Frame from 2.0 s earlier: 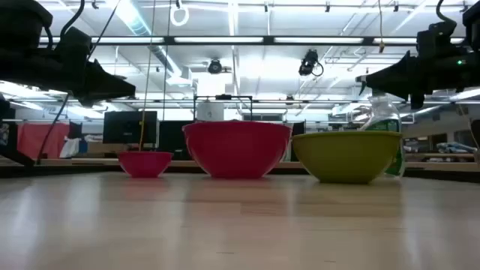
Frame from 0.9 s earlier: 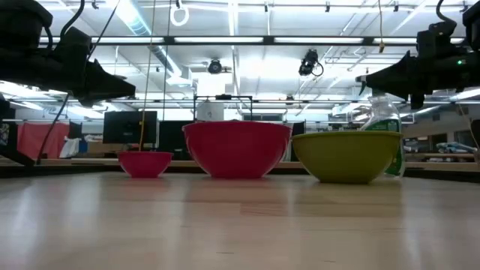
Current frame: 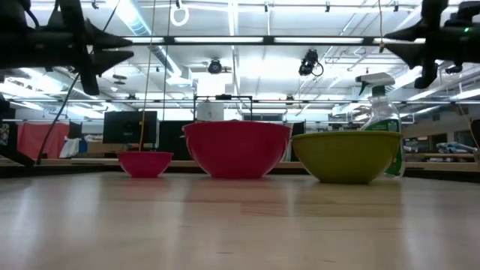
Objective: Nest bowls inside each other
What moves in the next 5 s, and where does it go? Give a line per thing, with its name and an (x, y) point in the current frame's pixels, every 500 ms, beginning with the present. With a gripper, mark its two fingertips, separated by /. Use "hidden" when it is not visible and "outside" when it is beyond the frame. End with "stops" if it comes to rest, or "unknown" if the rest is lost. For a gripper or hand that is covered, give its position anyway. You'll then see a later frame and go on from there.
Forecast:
orange bowl: hidden hidden hidden hidden hidden hidden hidden hidden (433, 78) (279, 71) (235, 93)
robot's left gripper: (133, 52)/(133, 43) (132, 45)/(130, 34) (142, 42)/(143, 31) (162, 34)/(169, 17) (165, 33)/(171, 16) (165, 33)/(171, 16) (165, 33)/(171, 16) (166, 32)/(171, 15) (156, 59)/(162, 44) (158, 61)/(165, 46) (160, 58)/(167, 43)
robot's right gripper: (384, 37)/(384, 45) (390, 36)/(389, 44) (374, 42)/(375, 48) outside outside outside outside outside (410, 102)/(409, 102) (281, 85)/(281, 86) (257, 108)/(257, 108)

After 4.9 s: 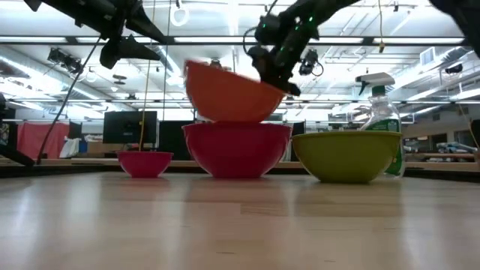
lime green bowl: (347, 156) (347, 156) (347, 156) (347, 156) (347, 156) (347, 156) (340, 150) (305, 123) (270, 95) (250, 79) hidden
robot's left gripper: (160, 58)/(167, 43) (161, 56)/(168, 41) (159, 69)/(166, 56) (159, 68)/(167, 54) (156, 73)/(164, 60) (156, 73)/(164, 60) (156, 73)/(164, 60) (156, 72)/(164, 60) (158, 71)/(165, 58) (160, 68)/(167, 55) (144, 89)/(154, 78)
robot's right gripper: (258, 103)/(259, 103) (265, 120)/(265, 120) (266, 129)/(269, 131) (270, 119)/(275, 120) (294, 106)/(298, 109) (331, 138)/(335, 140) (343, 161)/(347, 162) (344, 157)/(345, 158) (319, 114)/(319, 116) (253, 100)/(254, 101) (257, 134)/(259, 135)

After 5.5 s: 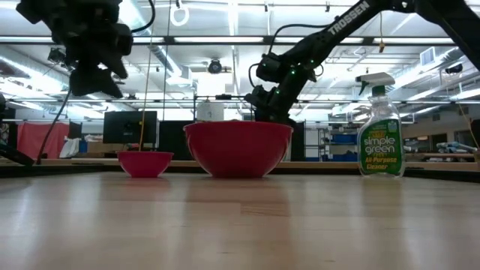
teal bowl: hidden hidden hidden hidden hidden hidden (71, 113) (177, 100) (251, 97) hidden hidden
robot's left gripper: (119, 97)/(123, 79) (115, 94)/(114, 77) (76, 108)/(65, 91) (2, 121)/outside outside outside (43, 109)/(43, 109) (186, 84)/(186, 84) (231, 95)/(231, 95) (220, 131)/(221, 131) (220, 133)/(226, 131)
robot's right gripper: (253, 139)/(260, 143) (248, 113)/(259, 120) (254, 80)/(263, 85) (256, 50)/(264, 55) (251, 47)/(258, 52) (251, 47)/(258, 52) (263, 48)/(269, 54) (290, 58)/(294, 64) (335, 66)/(340, 74) (333, 70)/(338, 80) (332, 70)/(338, 79)

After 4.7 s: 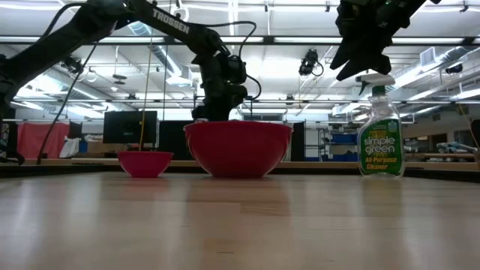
small pink bowl: (145, 164) (145, 164) (145, 164) (146, 164) (148, 164) (151, 164) (150, 164) (149, 159) (160, 131) (199, 91) hidden
robot's left gripper: (221, 135)/(223, 134) (223, 121)/(228, 118) (183, 113)/(189, 110) (140, 144)/(145, 140) (126, 155)/(131, 153) (126, 154)/(131, 153) (125, 163)/(132, 162) (135, 162)/(135, 161) (145, 125)/(145, 124) (183, 81)/(183, 81) (225, 122)/(225, 122)
robot's right gripper: (332, 70)/(338, 80) (332, 71)/(337, 80) (327, 70)/(334, 78) (325, 68)/(332, 77) (325, 67)/(332, 76) (325, 67)/(332, 76) (324, 66)/(331, 76) (321, 63)/(327, 72) (321, 65)/(327, 75) (326, 62)/(332, 71) (325, 55)/(330, 65)

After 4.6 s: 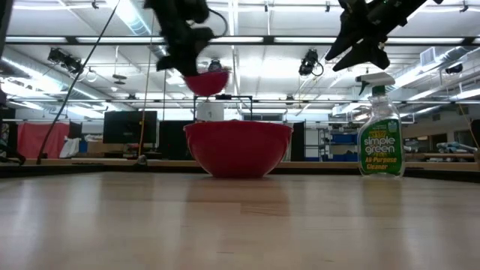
robot's left gripper: (195, 85)/(195, 84) (225, 132)/(226, 132) (225, 140)/(230, 140) (226, 100)/(233, 97) (187, 72)/(192, 61) (156, 81)/(160, 67) (137, 96)/(140, 81) (134, 106)/(137, 99) stops
robot's right gripper: (327, 61)/(333, 70) (324, 53)/(329, 63) (319, 47)/(324, 58) (342, 51)/(347, 61) (363, 56)/(365, 69) (370, 64)/(370, 77) (370, 62)/(370, 76) (374, 90)/(375, 100) stops

